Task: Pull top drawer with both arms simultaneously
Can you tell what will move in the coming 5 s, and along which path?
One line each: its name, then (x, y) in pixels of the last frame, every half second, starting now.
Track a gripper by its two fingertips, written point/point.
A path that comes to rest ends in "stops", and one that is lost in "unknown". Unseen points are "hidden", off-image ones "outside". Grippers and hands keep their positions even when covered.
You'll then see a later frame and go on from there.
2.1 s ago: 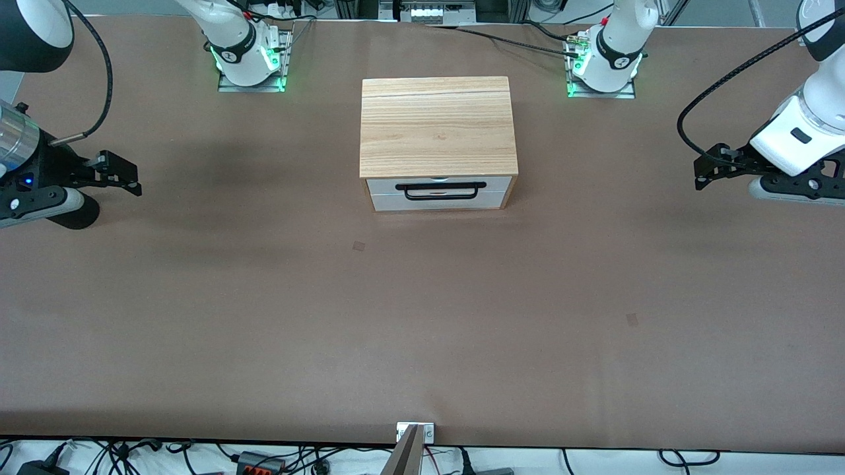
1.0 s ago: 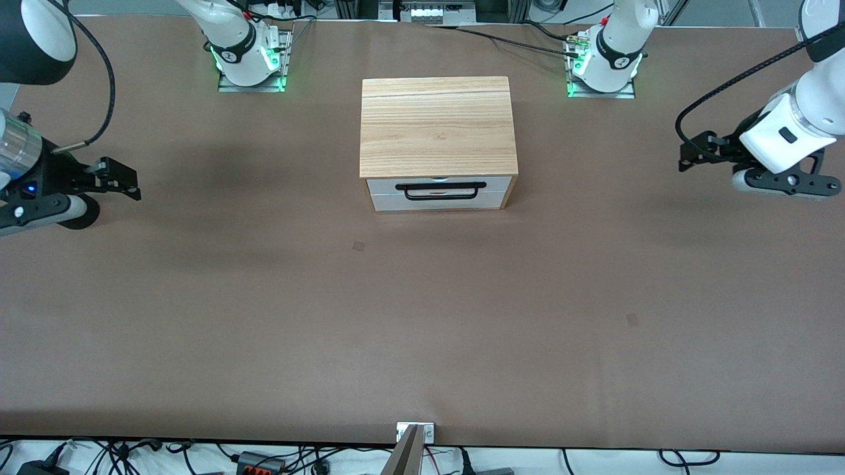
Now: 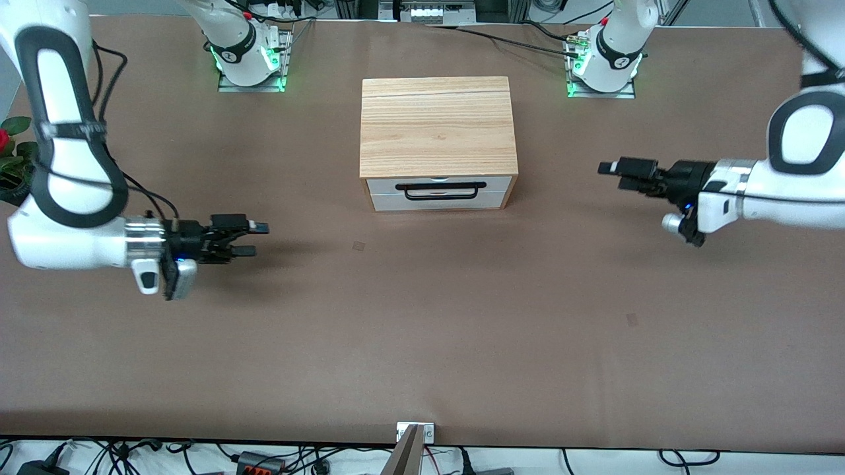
wooden drawer with white front and black handle: (438, 140) (438, 140) (438, 140) (438, 140) (438, 140) (438, 140) (438, 140) (438, 141) (439, 148) (440, 166) (440, 180)
robot's left gripper: (599, 169)/(618, 184) (547, 208)/(553, 224) (498, 211)/(498, 228) (480, 193)/(480, 209) (474, 191)/(474, 201) (468, 189)/(468, 193) (468, 190)/(468, 193) (468, 191)/(468, 194) (471, 200)/(471, 203) (471, 220)/(471, 223) (472, 234)/(472, 237)
robot's right gripper: (255, 250)/(267, 229) (341, 248)/(344, 228) (393, 234)/(393, 216) (407, 220)/(406, 204) (416, 203)/(414, 193) (411, 196)/(410, 192) (411, 196)/(411, 193) (411, 199)/(410, 196) (413, 210)/(412, 207) (411, 229)/(411, 227) (411, 244)/(411, 242)

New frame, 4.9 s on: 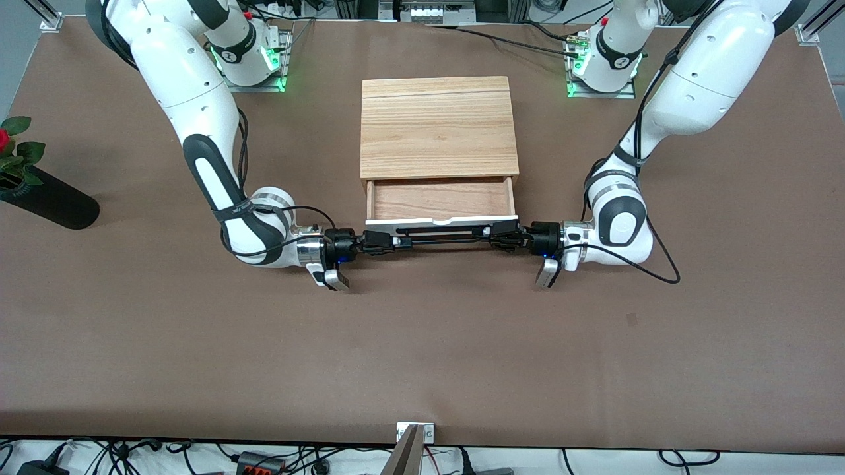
robot's left gripper: (472, 233)/(472, 236) (476, 233)/(476, 243) (483, 231)/(482, 247) (511, 251)/(520, 267) (553, 239)/(580, 255) (612, 221)/(651, 238) (656, 194)/(707, 202) (687, 207)/(741, 211) (681, 188)/(734, 191) (687, 161)/(742, 164) (692, 171)/(748, 174)
robot's right gripper: (411, 243)/(411, 241) (406, 251)/(405, 249) (394, 260)/(392, 251) (363, 267)/(366, 267) (313, 280)/(330, 289) (201, 288)/(237, 290) (122, 271)/(165, 278) (88, 241)/(134, 249) (86, 212)/(132, 213) (98, 197)/(145, 199) (90, 195)/(137, 198)

